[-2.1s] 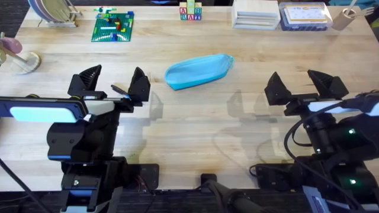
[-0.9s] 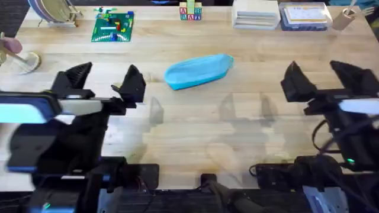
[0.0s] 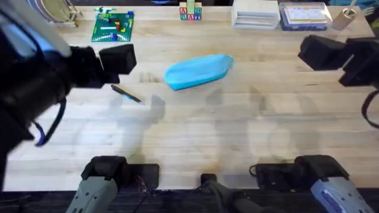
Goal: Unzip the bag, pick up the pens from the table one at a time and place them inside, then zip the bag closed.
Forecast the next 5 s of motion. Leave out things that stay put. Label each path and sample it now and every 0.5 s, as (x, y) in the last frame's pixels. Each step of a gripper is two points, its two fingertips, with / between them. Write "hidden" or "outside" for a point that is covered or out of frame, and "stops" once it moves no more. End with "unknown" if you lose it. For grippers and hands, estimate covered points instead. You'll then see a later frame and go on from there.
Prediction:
robot's left gripper: (76, 47)/(120, 48) (97, 48)/(133, 49) (105, 52)/(139, 52) (105, 56)/(139, 56) (120, 50)/(150, 63) (131, 38)/(155, 62) (141, 39)/(157, 61) stops
robot's right gripper: (305, 38)/(345, 40) (287, 46)/(322, 48) (279, 47)/(311, 50) (279, 47)/(311, 50) (279, 47)/(311, 50) (279, 47)/(312, 49) (279, 47)/(311, 49) (278, 42)/(313, 39) (257, 55)/(281, 37) (247, 62)/(263, 42) (246, 58)/(262, 38)

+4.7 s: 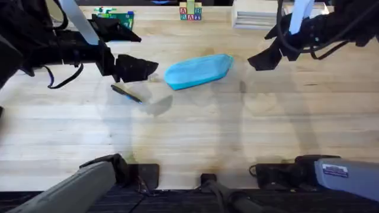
robot's left gripper: (138, 40)/(155, 61) (138, 41)/(155, 62) (146, 50)/(157, 73) (153, 58)/(160, 80) (155, 52)/(161, 75) (166, 55)/(170, 78) (167, 58)/(171, 80) (168, 59)/(172, 81) (170, 69)/(170, 69) stops

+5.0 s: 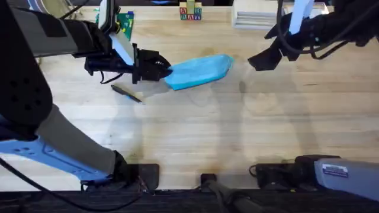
robot's right gripper: (246, 58)/(262, 38) (247, 59)/(262, 37) (249, 58)/(261, 38) (239, 68)/(248, 51) (233, 69)/(240, 51) (231, 68)/(237, 48) (228, 69)/(233, 50) (226, 71)/(230, 52) (225, 68)/(229, 53) (226, 66)/(228, 54) (226, 63)/(227, 58)

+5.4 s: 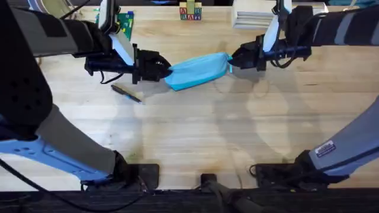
robot's right gripper: (227, 60)/(227, 60) (227, 60)/(227, 60) (231, 52)/(231, 52) (229, 50)/(229, 50) (228, 45)/(228, 45) (220, 45)/(220, 45) (206, 51)/(206, 51) (190, 61)/(190, 61) (180, 63)/(180, 63) (168, 65)/(168, 65) (167, 65)/(167, 65)

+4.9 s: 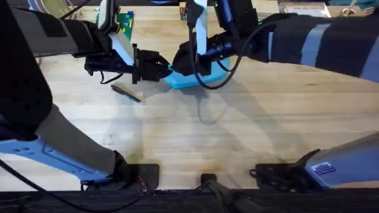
robot's left gripper: (170, 69)/(170, 69) (170, 69)/(170, 70) (170, 69)/(170, 69) (171, 69)/(171, 69) (171, 69)/(171, 69) (170, 69)/(171, 69) (169, 59)/(172, 81) (167, 58)/(171, 80) (155, 49)/(161, 75) (145, 45)/(156, 71) (138, 54)/(154, 83)
robot's right gripper: (167, 66)/(167, 65) (168, 68)/(168, 68) (164, 86)/(167, 65) (165, 81)/(171, 53) (179, 83)/(186, 51) (184, 79)/(192, 43) (185, 81)/(194, 46) (188, 78)/(198, 42) (209, 61)/(225, 28) (229, 39)/(230, 38) (233, 52)/(233, 52)

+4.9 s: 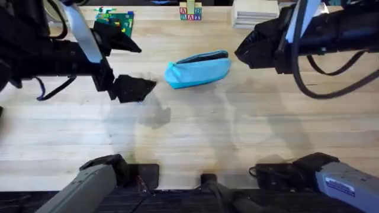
robot's left gripper: (139, 51)/(154, 80) (139, 62)/(155, 89) stops
robot's right gripper: (232, 52)/(232, 52) (240, 50)/(240, 50) (235, 39)/(235, 39) (224, 52)/(224, 52) (219, 55)/(219, 55) (218, 59)/(218, 59) (210, 63)/(210, 63) (207, 67)/(207, 67) (206, 79)/(207, 55) (207, 75)/(209, 49) (212, 63)/(220, 33)

